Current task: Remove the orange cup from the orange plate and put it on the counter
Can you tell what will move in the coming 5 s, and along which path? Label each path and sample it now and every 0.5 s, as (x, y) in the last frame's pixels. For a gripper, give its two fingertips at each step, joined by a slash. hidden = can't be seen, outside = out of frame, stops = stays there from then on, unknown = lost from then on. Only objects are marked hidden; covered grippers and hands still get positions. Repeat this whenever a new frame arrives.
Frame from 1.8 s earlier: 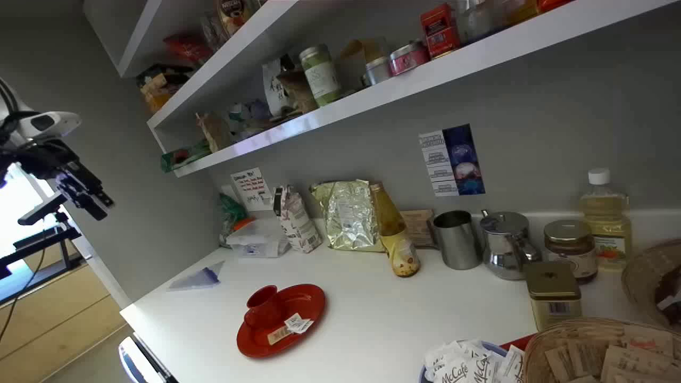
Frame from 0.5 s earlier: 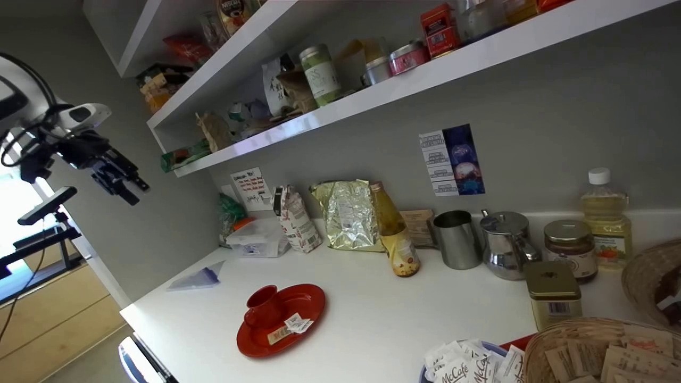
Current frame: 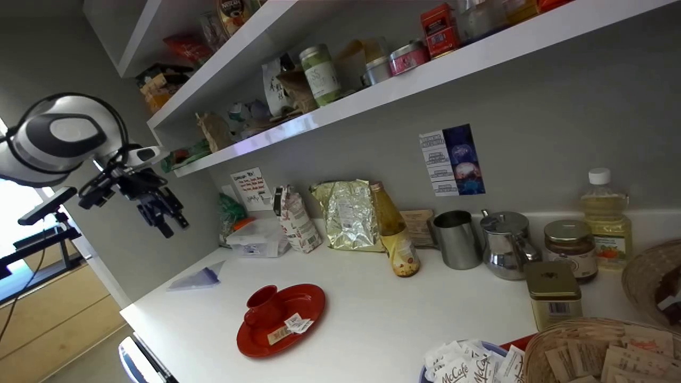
gripper: (187, 230)/(173, 237) (207, 265)/(192, 268) (230, 262)/(218, 262) (246, 252)/(235, 253) (248, 285)/(237, 284) (258, 290)/(247, 289) (264, 291)/(252, 289) (269, 309)/(258, 305) (274, 309)/(263, 304) (274, 316)/(268, 313) (273, 311)/(272, 311)

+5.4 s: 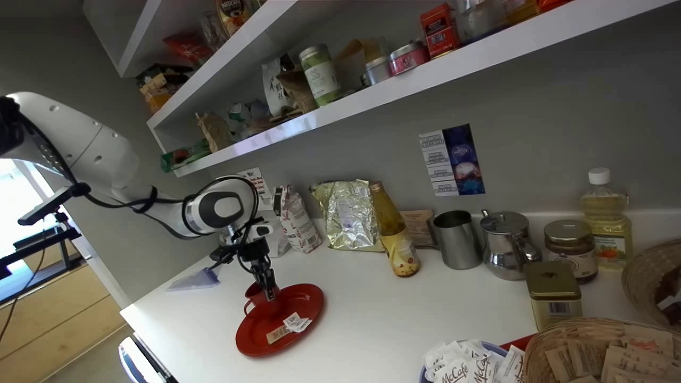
orange cup: (263, 299) (250, 262) (229, 265) (207, 271) (209, 288) (209, 300) (212, 302) stops
gripper: (273, 302)/(272, 302) (260, 262)/(259, 262) (225, 248)/(224, 248) (216, 264)/(215, 265) (220, 284)/(219, 284) (219, 298)/(218, 298) (223, 297)/(222, 298) (225, 304)/(223, 305) stops

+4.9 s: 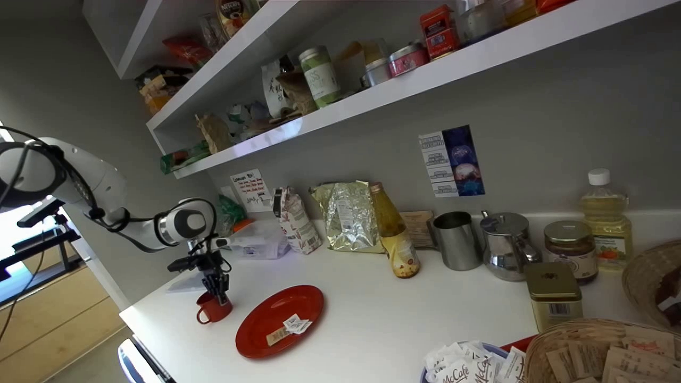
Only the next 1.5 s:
gripper: (225, 305)/(223, 305) (228, 296)/(218, 297) (225, 275)/(210, 277) (223, 272)/(208, 274)

